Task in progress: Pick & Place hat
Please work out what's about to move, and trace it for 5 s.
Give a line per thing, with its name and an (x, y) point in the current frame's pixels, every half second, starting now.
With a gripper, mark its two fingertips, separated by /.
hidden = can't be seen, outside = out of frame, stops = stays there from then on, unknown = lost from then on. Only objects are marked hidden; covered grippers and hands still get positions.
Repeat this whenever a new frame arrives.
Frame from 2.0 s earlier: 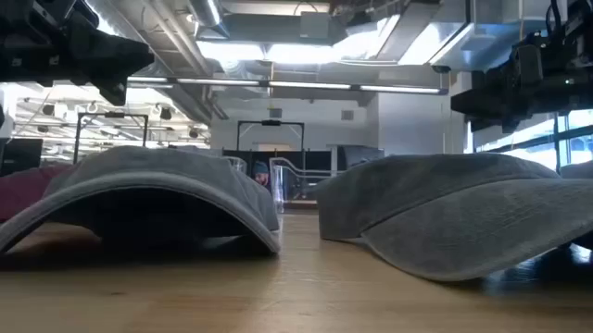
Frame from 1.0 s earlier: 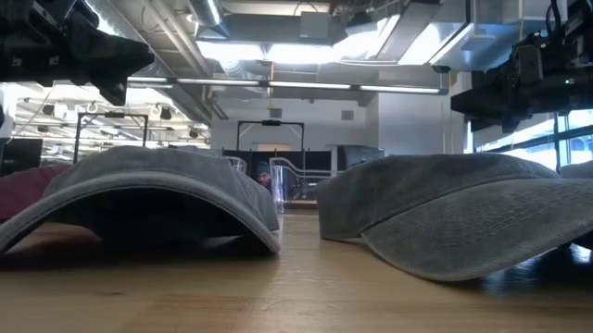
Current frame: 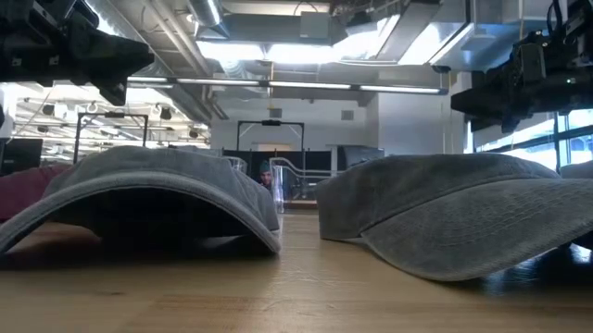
maroon baseball cap: (44, 199) (44, 199) (44, 199) (44, 199) (44, 199) (44, 199) (44, 200) (44, 202) (43, 204) (43, 204) (115, 148)
robot's left gripper: (154, 58)/(149, 50) (154, 58)/(149, 51) (157, 41)/(152, 33) (147, 3)/outside (151, 15)/outside (156, 56)/(162, 37) (48, 139)/(45, 138) (58, 184)/(59, 191) (34, 212)/(36, 220) (41, 217)/(40, 219) (107, 166)/(107, 166)

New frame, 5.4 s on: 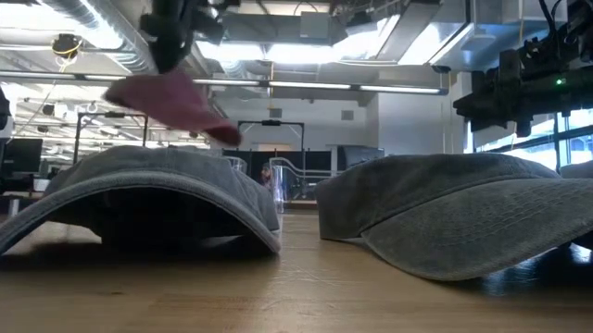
maroon baseball cap: (172, 104) (186, 89) (180, 115) (176, 151) (176, 153) (177, 154) (177, 154) (175, 150) (146, 165) stops
robot's left gripper: (169, 90)/(169, 90) (179, 76)/(179, 76) (172, 103)/(172, 103) (171, 134)/(171, 134) (167, 137)/(167, 137) (166, 139)/(166, 139) (174, 138)/(174, 139) (176, 132)/(176, 132) (145, 142)/(145, 142) stops

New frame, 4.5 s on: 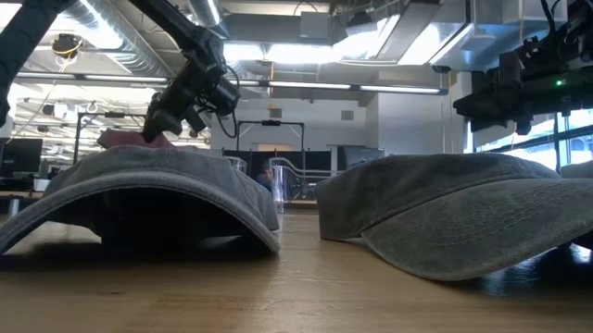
grey baseball cap: (146, 199) (146, 199) (146, 199) (146, 199) (146, 199) (146, 199) (146, 199) (146, 199) (146, 198) (163, 195) (184, 191)
robot's left gripper: (143, 140)/(143, 141) (143, 137)/(142, 142) (144, 129)/(141, 133) (137, 100)/(138, 104) (243, 27)/(246, 17) outside (251, 36)/(243, 16) (199, 144)/(187, 133) (166, 221)/(153, 218) (168, 227)/(158, 225) (165, 227)/(162, 227)

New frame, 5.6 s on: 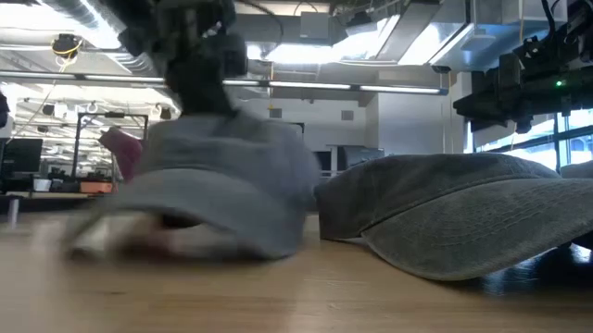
grey baseball cap: (209, 187) (290, 62) (286, 69) (301, 120) (303, 139) (306, 139) (299, 152) (296, 160) stops
robot's left gripper: (231, 116)/(231, 116) outside (283, 26)/(283, 26) (299, 83)/(299, 83) (299, 99)/(299, 99) (307, 89)/(307, 89) (294, 112)/(294, 112) (289, 117)/(292, 114) (280, 121)/(289, 113) (279, 51)/(282, 39) (254, 21)/(256, 8)
robot's right gripper: (452, 107)/(455, 112) (452, 107)/(455, 112) (452, 107)/(455, 112) (452, 107)/(455, 112) (452, 107)/(455, 112) (452, 107)/(455, 112) (452, 107)/(455, 112) (452, 107)/(455, 112) (452, 107)/(455, 112) (455, 58)/(453, 67) (432, 58)/(433, 67)

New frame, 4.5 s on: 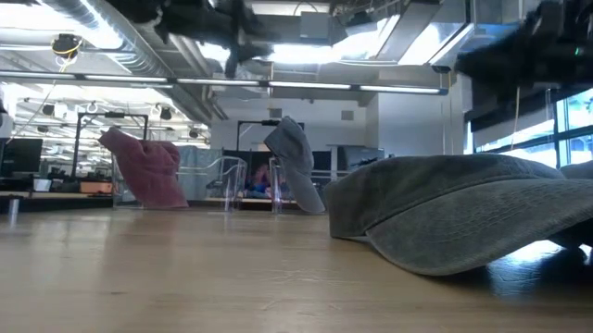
dark grey baseball cap: (463, 211) (463, 211) (463, 211) (461, 211) (451, 210) (437, 209) (394, 203) (315, 170) (302, 141) (290, 118) (285, 116)
robot's left gripper: (279, 51)/(282, 39) (254, 21)/(256, 8) (265, 38)/(268, 25) (270, 55)/(274, 43) (268, 66)/(272, 54) (268, 66)/(272, 54) (271, 59)/(274, 45) (271, 59)/(275, 41) (272, 52)/(274, 34) (263, 67)/(262, 53) (260, 78)/(260, 67)
robot's right gripper: (455, 58)/(453, 67) (432, 58)/(433, 67) (488, 151)/(483, 161) (500, 213)/(491, 219) (468, 253)/(456, 251) (446, 258)/(442, 257) (381, 197)/(381, 196) (317, 115)/(317, 115) (295, 58)/(295, 58) (294, 50)/(294, 50) (291, 45)/(291, 45)

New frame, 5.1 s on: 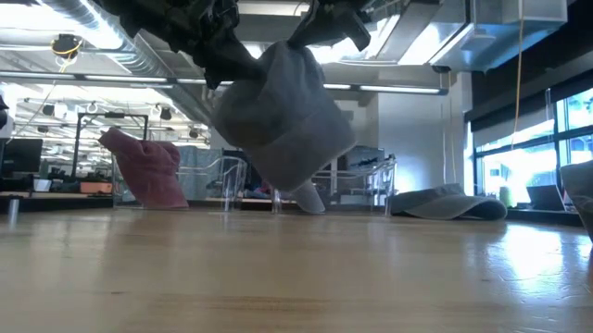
dark grey baseball cap: (284, 116) (280, 116) (271, 113) (278, 74) (292, 88) (306, 119) (321, 150) (319, 161) (314, 166) (309, 165) (303, 158)
robot's left gripper: (260, 79)/(261, 68) (260, 72)/(260, 68) (265, 61)/(265, 59) (278, 27)/(278, 25) (303, 36)/(304, 34) (344, 36)/(345, 34) (340, 104)/(341, 103) (324, 122)/(325, 121) (302, 138)/(305, 137) (299, 119)/(302, 118) (294, 110)/(297, 109)
robot's right gripper: (291, 45)/(291, 45) (291, 45)/(291, 45) (290, 47)/(289, 44) (335, 20)/(334, 22) (367, 16)/(366, 21) (383, 33)/(383, 39) (394, 42)/(393, 48) stops

